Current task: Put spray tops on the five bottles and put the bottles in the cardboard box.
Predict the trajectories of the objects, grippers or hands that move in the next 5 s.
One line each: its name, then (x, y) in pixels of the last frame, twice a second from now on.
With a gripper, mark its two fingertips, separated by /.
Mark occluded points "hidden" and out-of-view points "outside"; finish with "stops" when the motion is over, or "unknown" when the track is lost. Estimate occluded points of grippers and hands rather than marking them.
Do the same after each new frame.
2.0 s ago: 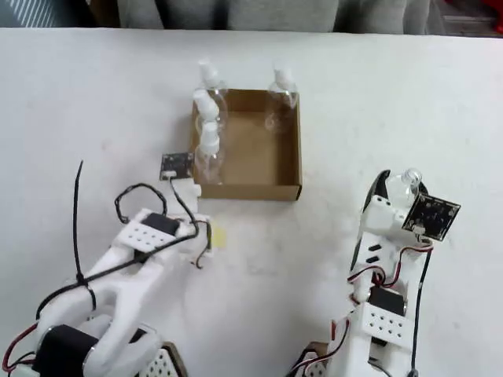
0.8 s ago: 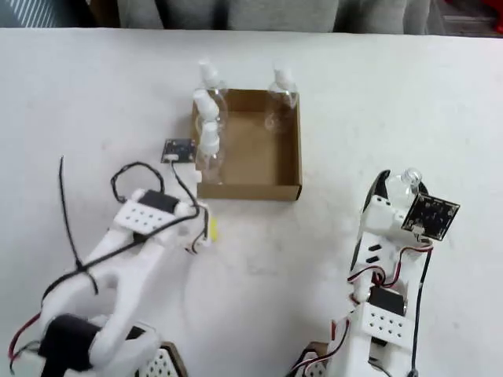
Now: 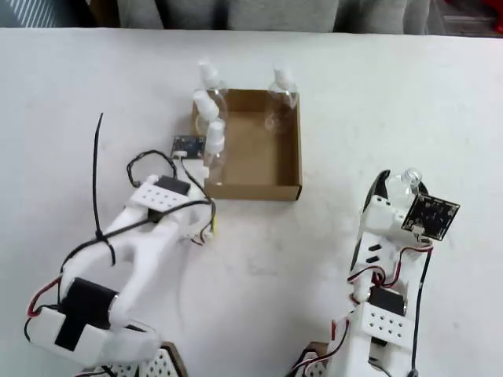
clear plastic bottle: (401, 191) (380, 191) (330, 196) (281, 202) (260, 208) (256, 213) stops
white spray top: hidden hidden hidden (127, 130) (167, 113) (234, 85) (251, 98) (244, 105) (246, 120) (259, 163) (254, 175)
left gripper: (200, 226)/(211, 232) (200, 227)/(211, 232) (164, 183)/(183, 185) (128, 139)/(154, 137) (154, 104)/(184, 103) (221, 74)/(253, 79) (240, 88)/(269, 94) (233, 95)/(262, 101) (235, 111)/(263, 117) (249, 158)/(273, 166) (245, 171)/(269, 180)
right gripper: (388, 170)/(421, 182) (364, 172)/(398, 181) (311, 182)/(345, 181) (258, 192)/(292, 180) (234, 200)/(267, 184) (230, 206)/(262, 190) stops

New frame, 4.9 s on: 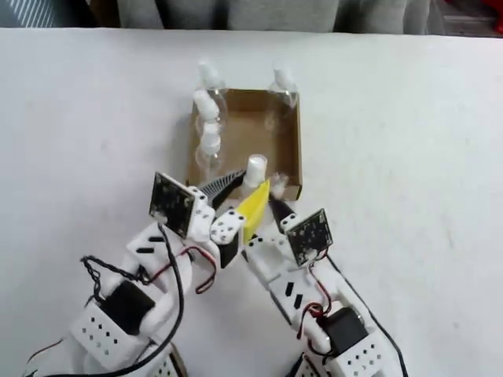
clear plastic bottle: (256, 214) (256, 214) (257, 214) (267, 208) (283, 191) (299, 174) (299, 161) (288, 151) (277, 142) (275, 133) (280, 128)
white spray top: (255, 174) (253, 178) (261, 179) (272, 173) (292, 163) (313, 154) (311, 140) (294, 123) (278, 109) (276, 103) (286, 99)
left gripper: (245, 170)/(269, 179) (244, 174)/(268, 184) (249, 175)/(294, 199) (229, 174)/(276, 196) (205, 189)/(235, 203) (181, 204)/(195, 210) (168, 215)/(175, 218) (162, 223)/(169, 225) (158, 230)/(165, 233) (160, 235)/(167, 238) (160, 235)/(167, 238)
right gripper: (230, 207)/(263, 192) (231, 206)/(263, 192) (233, 205)/(265, 191) (243, 196)/(279, 187) (259, 178)/(301, 172) (276, 159)/(324, 157) (276, 146)/(322, 142) (265, 135)/(306, 127) (255, 127)/(289, 115) (255, 116)/(288, 108) (263, 112)/(293, 107)

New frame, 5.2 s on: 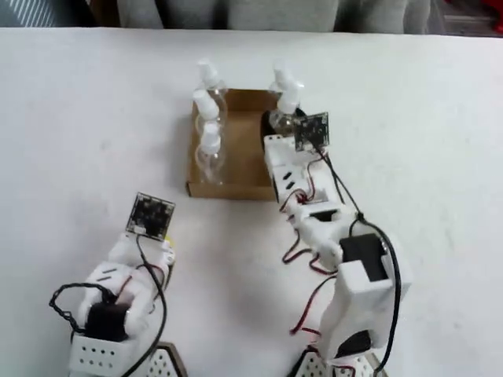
clear plastic bottle: (282, 126) (283, 127) (283, 128) (283, 132) (284, 135) (283, 139) (281, 142) (280, 145) stops
white spray top: (290, 97) (291, 99) (292, 100) (293, 104) (294, 108) (295, 111) (290, 112) stops
left gripper: (160, 235)/(167, 238) (160, 235)/(167, 238) (160, 235)/(167, 238) (160, 235)/(167, 238) (160, 235)/(167, 238) (160, 235)/(167, 238) (160, 235)/(167, 238) (160, 235)/(167, 238) (160, 235)/(167, 238) (154, 236)/(162, 239) (129, 240)/(136, 242)
right gripper: (266, 111)/(296, 107) (266, 109)/(297, 106) (267, 108)/(299, 106) (267, 109)/(303, 105) (268, 111)/(307, 105) (268, 112)/(310, 104) (270, 109)/(313, 101) (272, 105)/(317, 97) (280, 101)/(329, 92) (313, 113)/(364, 114) (356, 170)/(407, 179)

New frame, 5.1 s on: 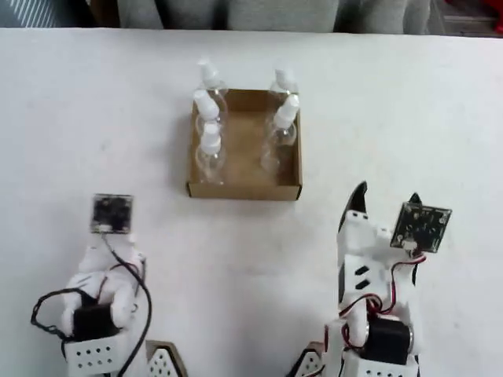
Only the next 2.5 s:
left gripper: (123, 241)/(131, 243) (146, 246)/(154, 248) stops
right gripper: (365, 181)/(416, 192) (348, 225)/(360, 228) (339, 246)/(347, 248) (331, 257)/(339, 259) (325, 258)/(332, 260) (325, 258)/(332, 260)

